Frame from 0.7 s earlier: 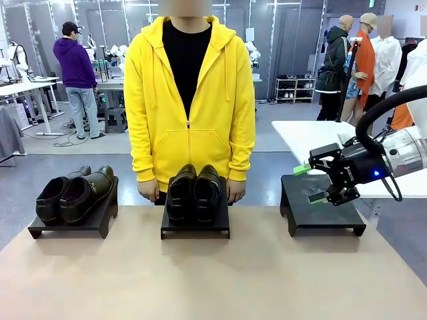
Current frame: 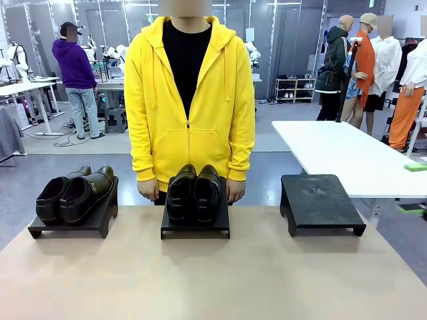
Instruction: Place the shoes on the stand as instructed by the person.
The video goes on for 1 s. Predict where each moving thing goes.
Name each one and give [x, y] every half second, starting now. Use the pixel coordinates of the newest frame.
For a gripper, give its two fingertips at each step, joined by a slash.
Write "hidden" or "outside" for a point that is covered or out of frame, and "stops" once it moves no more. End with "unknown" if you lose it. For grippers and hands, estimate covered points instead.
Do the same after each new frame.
robot's right gripper: [407, 208]/[414, 169] outside outside

